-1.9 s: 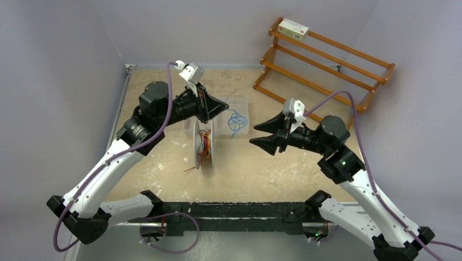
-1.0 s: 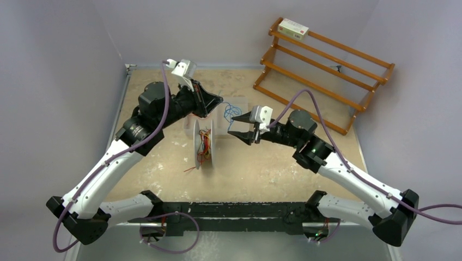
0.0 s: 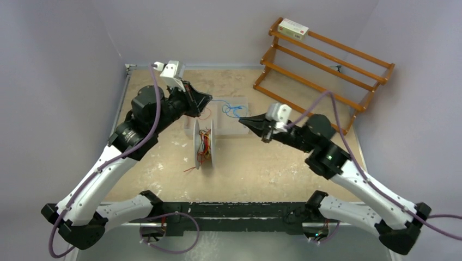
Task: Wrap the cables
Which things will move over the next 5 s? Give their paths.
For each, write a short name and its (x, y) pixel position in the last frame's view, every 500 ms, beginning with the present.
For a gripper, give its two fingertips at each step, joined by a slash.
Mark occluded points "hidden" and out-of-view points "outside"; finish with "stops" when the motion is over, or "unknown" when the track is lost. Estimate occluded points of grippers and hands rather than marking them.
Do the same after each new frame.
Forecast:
thin blue cable: (232, 110) (236, 115) (233, 118) (227, 117) (211, 119) (214, 122) (221, 126) (229, 131) (232, 132) (232, 132) (228, 127)
robot's left gripper: (210, 95)/(211, 96) (192, 91)/(193, 91) (186, 89)/(187, 89) (202, 90)/(203, 90) (206, 91)/(207, 92) (211, 93)/(212, 93) (219, 96)/(220, 97) (223, 99)/(224, 100) stops
robot's right gripper: (239, 118)/(239, 118) (258, 128)/(258, 128) (257, 133)/(257, 133) (261, 126)/(263, 126) (255, 129)/(264, 121) (246, 132)/(255, 121) (240, 142)/(245, 128) (239, 144)/(243, 129) (238, 142)/(241, 133) (240, 139)/(242, 131) (232, 140)/(233, 132)

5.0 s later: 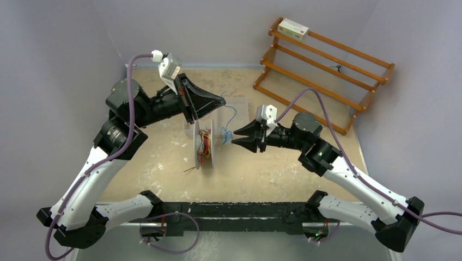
thin blue cable: (228, 127) (232, 128) (236, 122) (239, 115) (240, 108) (230, 106) (219, 103) (206, 100) (197, 97) (191, 95) (150, 100)
robot's left gripper: (224, 99)/(225, 100) (226, 99)/(226, 100) (222, 98)/(222, 99) (188, 90)/(189, 90) (158, 89)/(159, 89) (137, 93)/(138, 93) (126, 92)/(127, 92) (109, 93)/(110, 93) (100, 94)/(102, 94) (96, 95)/(97, 95) (72, 101)/(74, 101)
robot's right gripper: (232, 140)/(233, 132) (231, 137)/(232, 133) (234, 130)/(234, 130) (273, 119)/(273, 119) (292, 112)/(292, 112) (297, 111)/(297, 111) (292, 106)/(292, 106) (289, 99)/(294, 98) (288, 93)/(304, 92) (296, 87)/(315, 86) (304, 86)/(328, 86)

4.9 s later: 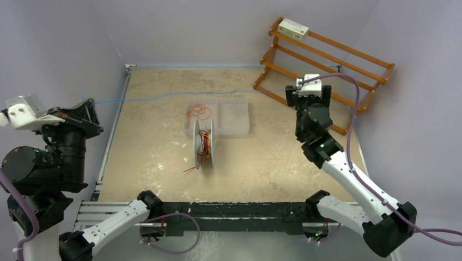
thin blue cable: (167, 95) (99, 115) (146, 123) (194, 123) (220, 130) (224, 135) (224, 136) (223, 136) (230, 126) (259, 109) (310, 103)
robot's left gripper: (88, 98)/(89, 97) (59, 106)/(60, 105) (92, 87)/(93, 87) (179, 70)/(180, 70) (222, 82)/(223, 83) (230, 93)/(230, 94) (228, 98)/(228, 99) (226, 97)/(227, 98) (218, 89)/(224, 102) (182, 100)/(193, 113) (175, 116)/(191, 119)
robot's right gripper: (298, 86)/(322, 85) (305, 87)/(328, 88) (293, 87)/(316, 82) (283, 96)/(304, 76) (268, 113)/(278, 84) (244, 113)/(243, 89) (234, 111)/(232, 96) (229, 111)/(228, 105) (229, 100)/(229, 100) (299, 43)/(299, 43) (330, 30)/(330, 30)

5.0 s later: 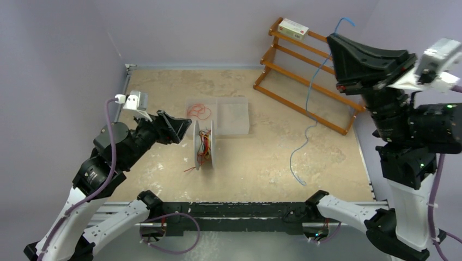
thin blue cable: (310, 103) (261, 117) (252, 138) (251, 139) (252, 139) (259, 141) (268, 147) (267, 154) (263, 157) (260, 161) (257, 162)
white spool with coloured wires: (204, 144) (204, 144) (204, 144) (204, 144) (204, 145) (208, 145) (219, 149) (229, 159) (232, 159) stops
robot's left gripper: (175, 116)/(190, 119) (169, 130)/(186, 128) (186, 140)/(200, 139) (191, 143)/(198, 143) (192, 143)/(194, 143) (194, 137)/(195, 138) (213, 141)/(214, 142) (220, 148)/(221, 150) (224, 149)/(224, 150) stops
robot's right gripper: (329, 31)/(329, 31) (263, 91)/(263, 91) (257, 103)/(257, 103) (255, 107)/(255, 107) (255, 108)/(255, 108) (268, 105)/(268, 105) (279, 116)/(279, 116) (264, 130)/(264, 130) (253, 136)/(253, 136) (243, 140)/(243, 140) (241, 145)/(241, 145)

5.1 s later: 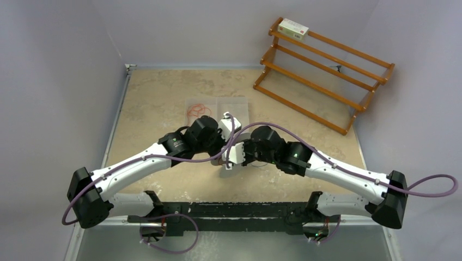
thin blue cable: (256, 162) (256, 162) (256, 162) (256, 163) (255, 163) (254, 163) (253, 163) (252, 161) (251, 160) (249, 158) (237, 152)
white spool with coloured wires: (234, 156) (233, 156) (232, 157) (231, 157) (230, 157) (228, 157) (226, 156) (224, 156) (224, 157) (222, 155) (215, 142)
robot's left gripper: (224, 146)/(225, 147) (224, 146)/(224, 147) (222, 146)/(224, 148) (220, 146)/(224, 151) (220, 147)/(224, 153) (220, 147)/(225, 153) (221, 147)/(227, 153) (224, 145)/(225, 146) (224, 146)/(225, 147) (219, 146)/(220, 147) (208, 131)/(209, 132)
robot's right gripper: (240, 143)/(240, 143) (236, 141)/(236, 141) (239, 141)/(239, 141) (239, 142)/(239, 142) (236, 141)/(236, 141) (235, 140)/(235, 140) (232, 141)/(232, 141) (230, 139)/(230, 139) (231, 139)/(231, 138) (243, 140)/(246, 131) (250, 144)/(258, 134)

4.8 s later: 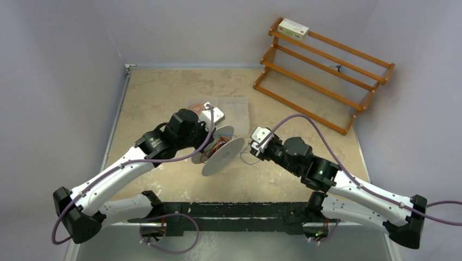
thin blue cable: (246, 155) (219, 146) (209, 120) (214, 114) (214, 115) (213, 116) (212, 116) (209, 117) (213, 129) (214, 137) (212, 140)
white spool with coloured wires: (218, 150) (209, 126) (206, 106) (211, 102) (213, 104) (214, 105) (214, 102) (214, 96) (213, 78) (212, 79) (216, 89)
robot's left gripper: (213, 138)/(214, 140) (200, 115)/(201, 116) (193, 94)/(194, 95) (197, 88)/(198, 89) (199, 91)/(200, 92) (199, 91)/(200, 92) (199, 91)/(201, 92) (198, 86)/(200, 87) (199, 73)/(201, 73) (199, 69)/(201, 69) (205, 93)/(206, 94)
robot's right gripper: (249, 142)/(255, 133) (247, 146)/(258, 134) (238, 154)/(247, 140) (225, 150)/(232, 134) (218, 146)/(224, 131) (220, 148)/(225, 135) (223, 144)/(223, 143) (219, 150)/(219, 150) (218, 172)/(218, 172) (212, 189)/(212, 189) (214, 173)/(214, 173)

